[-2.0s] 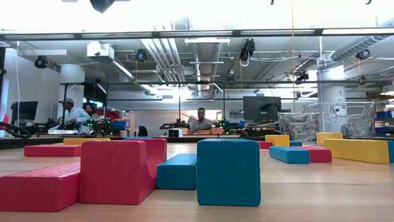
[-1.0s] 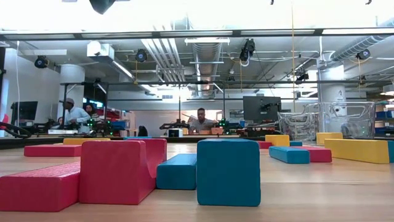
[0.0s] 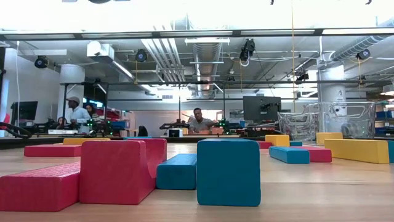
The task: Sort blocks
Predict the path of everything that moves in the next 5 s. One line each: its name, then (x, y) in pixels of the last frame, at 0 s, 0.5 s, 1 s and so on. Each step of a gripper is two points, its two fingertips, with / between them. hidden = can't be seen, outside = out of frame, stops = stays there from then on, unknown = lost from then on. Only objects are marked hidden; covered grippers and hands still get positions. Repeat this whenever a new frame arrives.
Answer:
long red rectangular block: (54, 183) (54, 183) (54, 183) (54, 183) (54, 183) (54, 183) (54, 183) (54, 183) (52, 182) (41, 180) (34, 179)
red arch block: (123, 171) (123, 171) (123, 171) (123, 171) (123, 171) (123, 171) (123, 171) (123, 171) (121, 172) (107, 170) (99, 168)
left gripper: outside outside outside (77, 41)/(107, 23) (86, 88)/(128, 72) (65, 125)/(126, 115) (59, 135)/(121, 123) (53, 150)/(115, 138) (44, 177)/(106, 173) (38, 176)/(94, 170) (41, 169)/(98, 162)

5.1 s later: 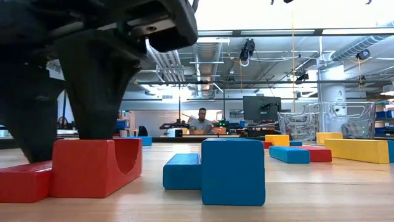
long red rectangular block: (33, 178) (37, 178) (40, 178) (40, 178) (40, 177) (40, 177) (39, 176) (44, 171) (49, 166) (53, 145) (54, 58)
red arch block: (97, 168) (106, 168) (118, 170) (136, 177) (154, 184) (192, 189) (233, 192) stops
flat blue block: (183, 171) (183, 171) (188, 170) (200, 170) (212, 169) (218, 168) stops
thick blue block: (233, 171) (233, 171) (240, 171) (258, 171) (276, 171) (286, 171) (291, 171) stops
left gripper: (42, 168)/(98, 160) (53, 155)/(107, 148) (60, 148)/(108, 143) (59, 151)/(96, 148) (58, 154)/(84, 153) (60, 147)/(78, 148) (62, 138)/(77, 140) (60, 147)/(76, 150) (57, 156)/(75, 161) (56, 147)/(74, 153) (56, 66)/(74, 71)

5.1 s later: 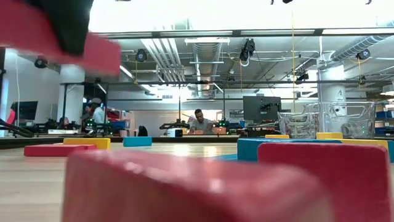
long red rectangular block: (54, 40) (70, 1) hidden hidden hidden hidden hidden hidden hidden hidden hidden
left gripper: (57, 49)/(74, 54) outside outside outside outside outside outside (147, 15)/(151, 5) (140, 25)/(143, 18) (132, 32)/(134, 28) (126, 32)/(128, 29)
right gripper: outside outside (283, 6)/(280, 0) (282, 7)/(279, 1) (282, 7)/(278, 1) (274, 7)/(273, 0) (258, 8)/(257, 0) (234, 14)/(230, 3) (190, 29)/(184, 17) (150, 48)/(141, 38) (120, 74)/(112, 65)

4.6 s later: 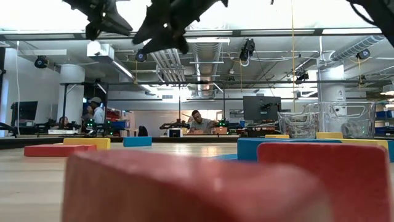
yellow rectangular block: (87, 144) (87, 144) (87, 144) (87, 144) (87, 144) (87, 144) (87, 143) (95, 125) (130, 102) (169, 82) (226, 74)
left gripper: (130, 34)/(132, 30) (125, 32)/(127, 28) (122, 30)/(124, 27) (121, 30)/(124, 27) (121, 30)/(124, 27) (121, 30)/(124, 27) (121, 30)/(124, 27) (122, 30)/(124, 27) (123, 25)/(126, 20) (123, 22)/(125, 17) (126, 25)/(128, 20)
right gripper: (142, 52)/(133, 43) (115, 79)/(106, 71) (108, 110)/(101, 104) (107, 131)/(100, 129) (104, 140)/(97, 142) (101, 141)/(97, 142) (102, 142)/(98, 143) (111, 120)/(107, 121) (143, 97)/(139, 98) (179, 77)/(175, 78) (235, 69)/(230, 70)

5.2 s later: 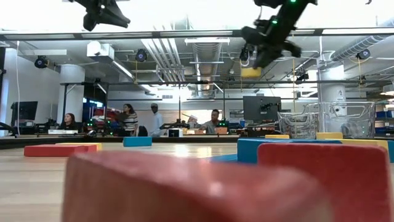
yellow rectangular block: (251, 72) (290, 81) (306, 96) (301, 112) (296, 120) (297, 131) (299, 138) stops
right gripper: (259, 68)/(254, 68) (297, 77)/(291, 77) (313, 90)/(307, 91) (307, 105)/(301, 106) (303, 112)/(296, 113) (301, 113)/(293, 114) (297, 97)/(289, 97) (290, 70)/(284, 68) (283, 43)/(279, 38) (283, 25)/(281, 19) (296, 15)/(293, 9)

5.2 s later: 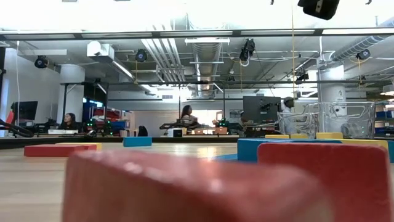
red arch block: (233, 192) (233, 192) (233, 192) (233, 192) (234, 192) (237, 191) (237, 191) (235, 191) (219, 190) (180, 187) (140, 184)
left gripper: outside outside outside (237, 138)/(259, 133) (238, 159)/(258, 161) (220, 169)/(236, 177) (217, 176)/(233, 187) (226, 182)/(243, 194) (218, 168)/(235, 177) (186, 125)/(200, 128) (154, 82)/(165, 78)
right gripper: (304, 11)/(299, 5) (306, 12)/(302, 5) (309, 12)/(306, 5) (310, 12)/(308, 6) (310, 14)/(308, 7) (309, 15)/(307, 9) (309, 17)/(307, 11) (308, 19)/(306, 13) stops

